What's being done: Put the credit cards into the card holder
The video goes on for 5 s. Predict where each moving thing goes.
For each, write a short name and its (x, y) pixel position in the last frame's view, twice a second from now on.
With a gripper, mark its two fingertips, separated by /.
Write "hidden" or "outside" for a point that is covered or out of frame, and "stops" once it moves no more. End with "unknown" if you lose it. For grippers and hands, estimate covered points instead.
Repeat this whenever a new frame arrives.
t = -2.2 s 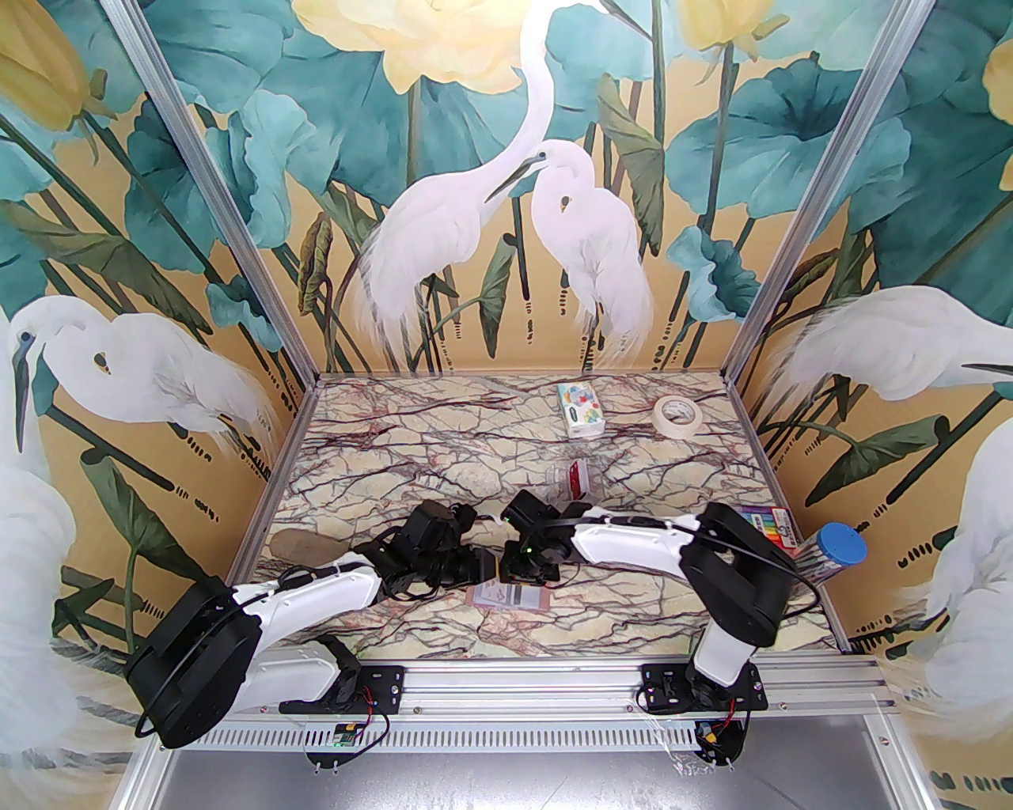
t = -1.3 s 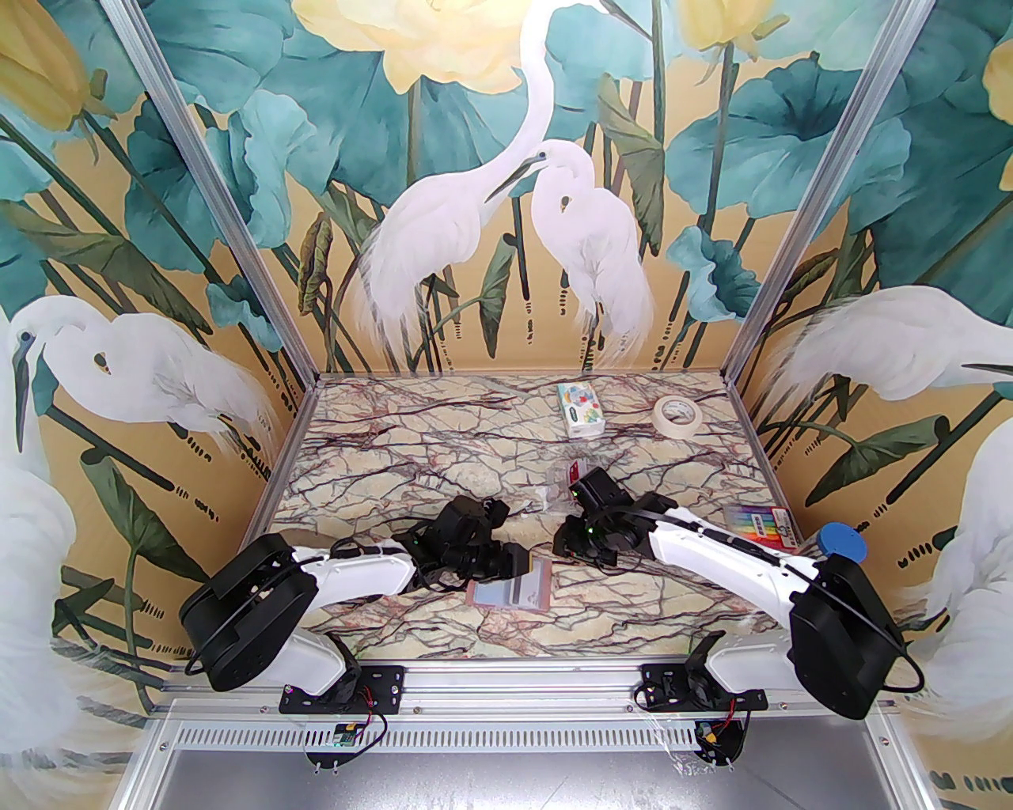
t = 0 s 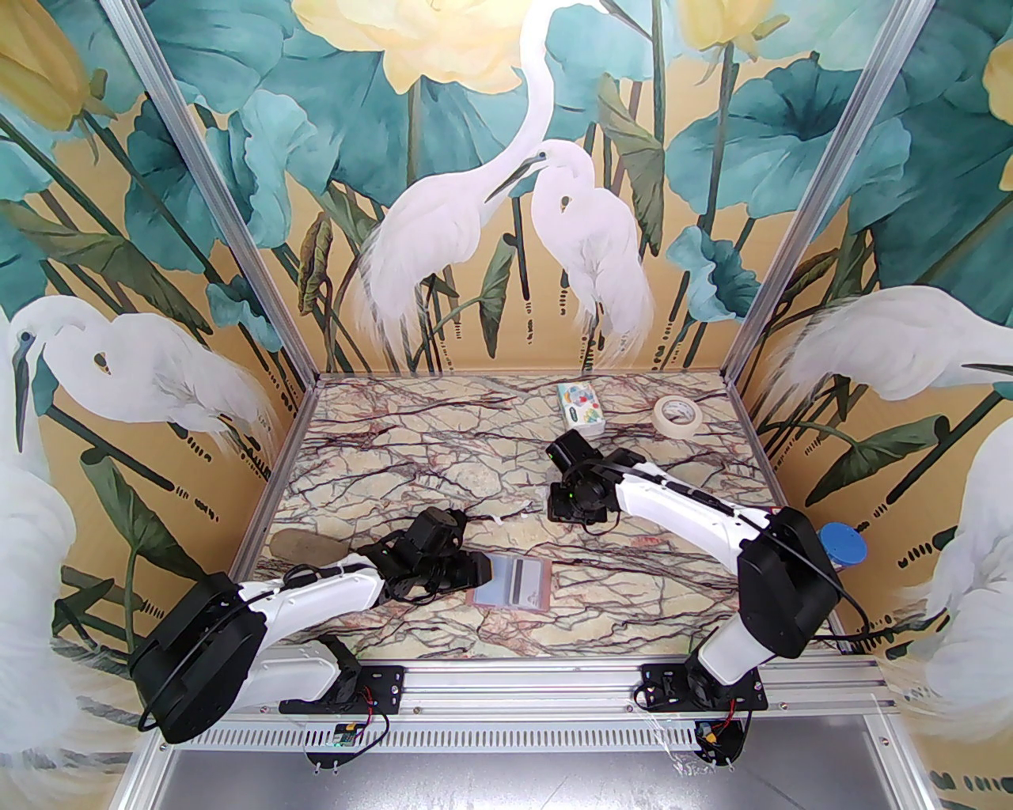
right gripper: (552, 508)/(562, 503) (560, 494)/(573, 490) (563, 484)/(577, 482) (566, 475)/(582, 473) (567, 475)/(582, 473) (567, 477)/(581, 476) (572, 479)/(578, 478) (575, 479)/(580, 477) (579, 477)/(583, 475) (580, 472)/(585, 471) (579, 467)/(584, 465)

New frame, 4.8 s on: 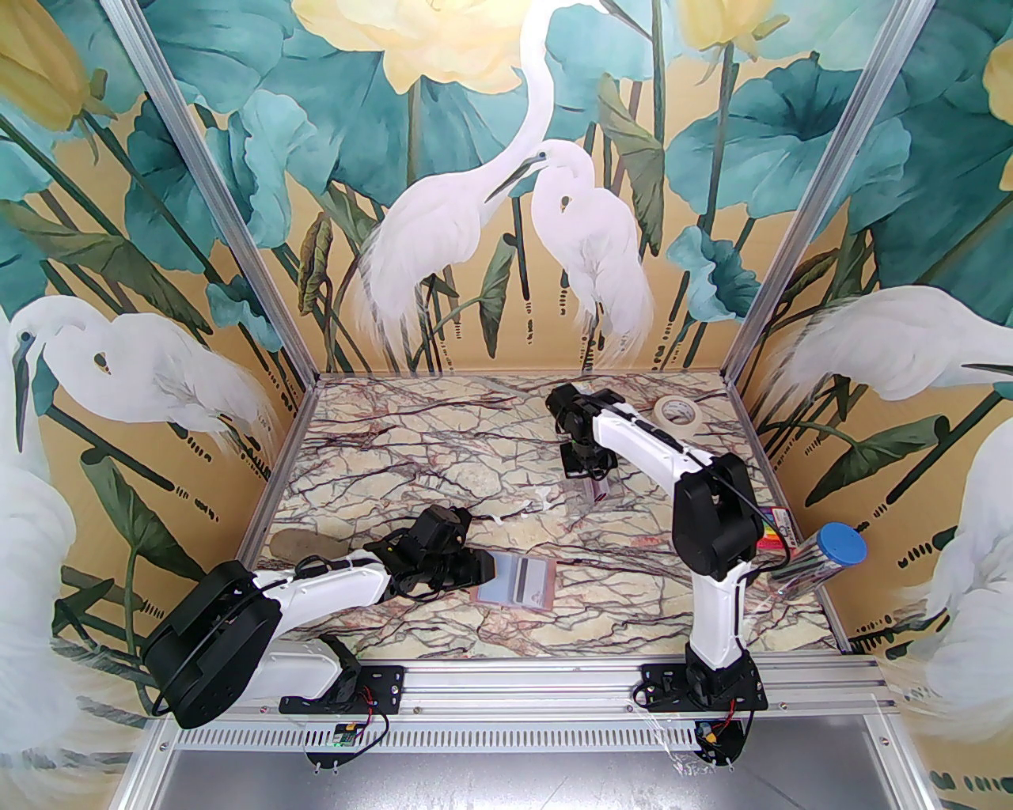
red VIP credit card: hidden hidden hidden (560, 491) (533, 504) (518, 514) (515, 518) (516, 526) (517, 531) stops
left gripper: (492, 570)/(492, 565) (492, 570)/(492, 565) (497, 553)/(495, 548) (503, 533)/(497, 523) (510, 526)/(501, 509) (511, 525)/(504, 513) (507, 527)/(504, 519) (506, 535)/(503, 526) stops
right gripper: (579, 468)/(584, 467) (579, 465)/(584, 464) (575, 482)/(579, 479) (564, 491)/(568, 488) (538, 501)/(543, 498) (525, 509)/(530, 506) (529, 520)/(533, 512) (532, 530)/(536, 519) (529, 534)/(534, 524) stops

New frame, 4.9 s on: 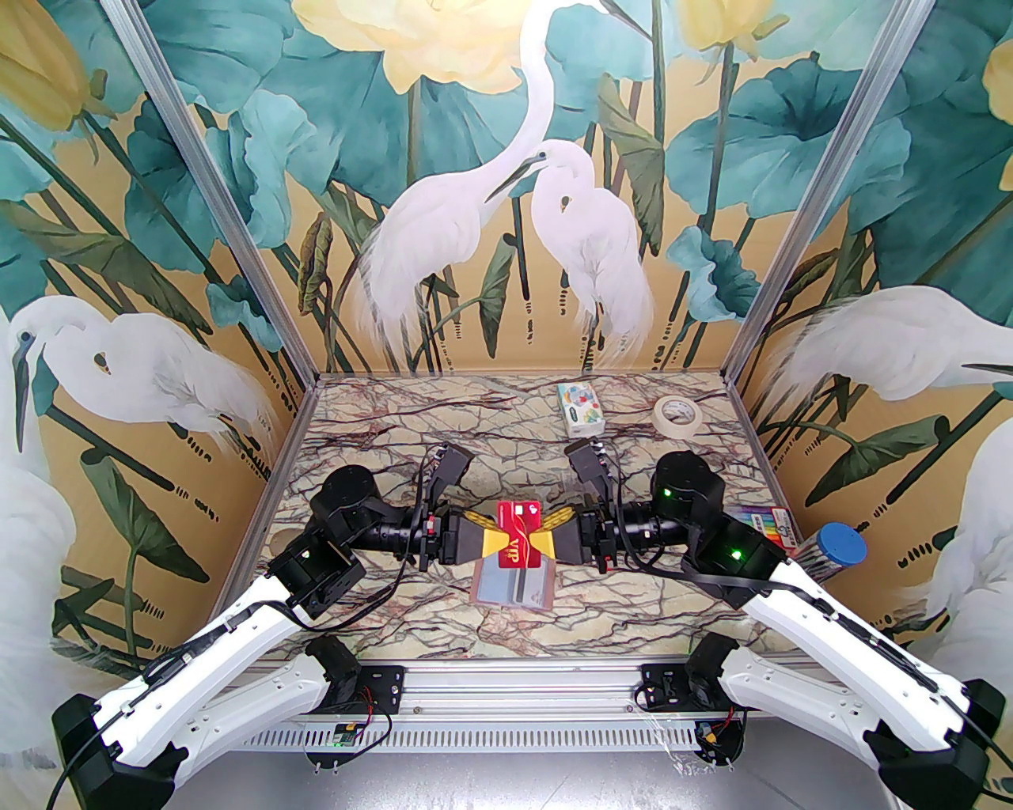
red VIP credit card: (519, 535) (520, 533) (521, 532) (520, 531) (518, 529) (518, 532) (529, 555) (527, 564) stops
left gripper: (511, 539)/(506, 532) (511, 539)/(506, 531) (511, 538)/(506, 530) (511, 537)/(506, 529) (506, 531)/(501, 522) (496, 520)/(483, 509) (491, 550)/(485, 544) (488, 563)/(487, 558) stops
right gripper: (527, 538)/(532, 530) (528, 538)/(533, 529) (530, 538)/(534, 529) (530, 536)/(534, 528) (529, 534)/(532, 526) (526, 534)/(530, 528) (536, 555)/(538, 550) (534, 562)/(535, 557) stops

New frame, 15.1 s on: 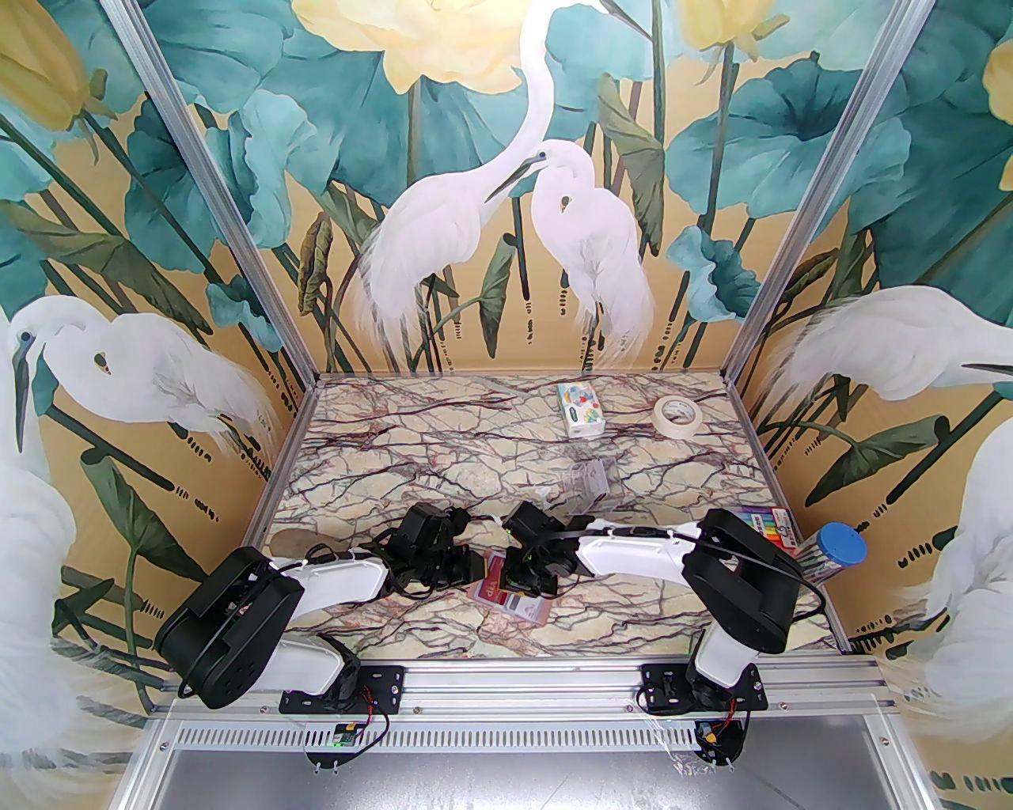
right gripper: (502, 582)/(503, 576) (497, 579)/(499, 573) (493, 576)/(495, 570) (492, 571)/(493, 565) (505, 558)/(507, 552) (524, 560)/(526, 553) (534, 567)/(537, 558) stops

